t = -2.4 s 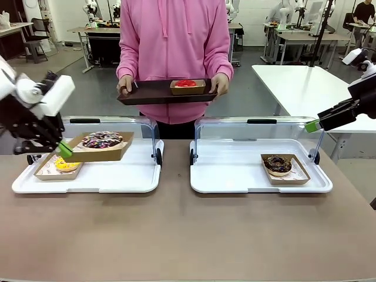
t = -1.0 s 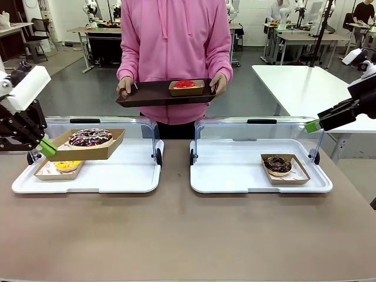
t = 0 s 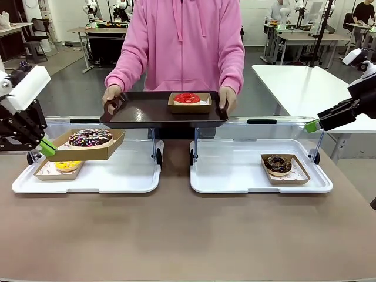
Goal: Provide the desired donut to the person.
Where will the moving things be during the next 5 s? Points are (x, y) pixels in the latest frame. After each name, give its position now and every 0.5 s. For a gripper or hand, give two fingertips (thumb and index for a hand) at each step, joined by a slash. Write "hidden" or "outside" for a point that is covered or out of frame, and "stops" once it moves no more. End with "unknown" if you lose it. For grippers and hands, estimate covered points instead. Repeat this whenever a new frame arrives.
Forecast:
sprinkled chocolate donut in paper box: (87, 144) (98, 127) (110, 109) (122, 96) (132, 94) (137, 100) (140, 103) (140, 102) (140, 101) (140, 98) (143, 89)
red glazed donut in paper box: (190, 102) (190, 102) (190, 102) (190, 102) (190, 102) (190, 102) (190, 102) (189, 101) (189, 100) (187, 96) (184, 88)
dark serving tray: (165, 110) (165, 110) (165, 110) (165, 110) (165, 110) (165, 110) (165, 109) (164, 108) (164, 107) (163, 103) (164, 93)
hand on the left: (110, 99)/(110, 111) (110, 99)/(110, 111) (109, 98)/(110, 111) (109, 98)/(110, 111) (109, 98)/(110, 111) (110, 98)/(111, 111) (111, 98)/(111, 111) (112, 96)/(112, 109) (112, 95)/(112, 108) (113, 91)/(114, 103) (118, 88)/(116, 98)
hand on the right: (222, 108)/(227, 113) (221, 108)/(227, 113) (221, 108)/(227, 113) (221, 108)/(227, 113) (221, 108)/(227, 113) (221, 108)/(227, 113) (221, 107)/(227, 113) (220, 106)/(226, 112) (219, 105)/(225, 111) (217, 102)/(222, 108) (209, 94)/(214, 99)
robot's left gripper: (52, 153)/(52, 153) (52, 153)/(52, 153) (66, 121)/(66, 120) (102, 99)/(102, 99) (114, 96)/(114, 96) (118, 106)/(118, 106) (120, 112)/(125, 102) (117, 113)/(125, 96) stops

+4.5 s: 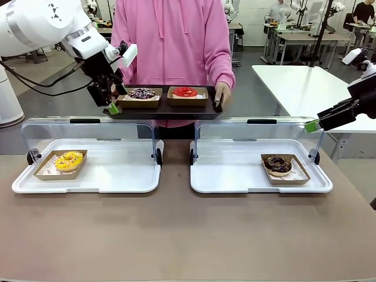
sprinkled chocolate donut in paper box: (140, 98) (143, 89) (144, 85) (188, 83) (233, 82) (268, 88) (297, 99) (320, 108) stops
red glazed donut in paper box: (187, 96) (184, 88) (187, 83) (213, 78) (240, 73) hidden hidden hidden (304, 98) stops
dark serving tray: (163, 103) (164, 93) (167, 89) (204, 86) (240, 82) (269, 87) (294, 97) (313, 106) stops
hand on the left: (113, 91)/(114, 103) (118, 88)/(116, 98) (119, 85)/(117, 94) (180, 77)/(177, 83) (241, 69)/(238, 73) outside outside outside (264, 84)/(265, 90) outside (241, 111)/(238, 113)
hand on the right: (217, 102)/(222, 108) (209, 94)/(214, 99) (213, 90)/(220, 93) (225, 91)/(228, 95) (237, 93)/(235, 96) (263, 98)/(260, 102) (298, 104)/(295, 109) (321, 111)/(317, 117) (293, 116)/(289, 122) (244, 130)/(240, 135) (215, 139)/(210, 143)
robot's left gripper: (116, 113)/(125, 96) (115, 113)/(125, 96) (115, 113)/(125, 96) (115, 113)/(125, 96) (87, 115)/(92, 97) (40, 129)/(40, 113) (17, 130)/(13, 114) (11, 129)/(4, 114) stops

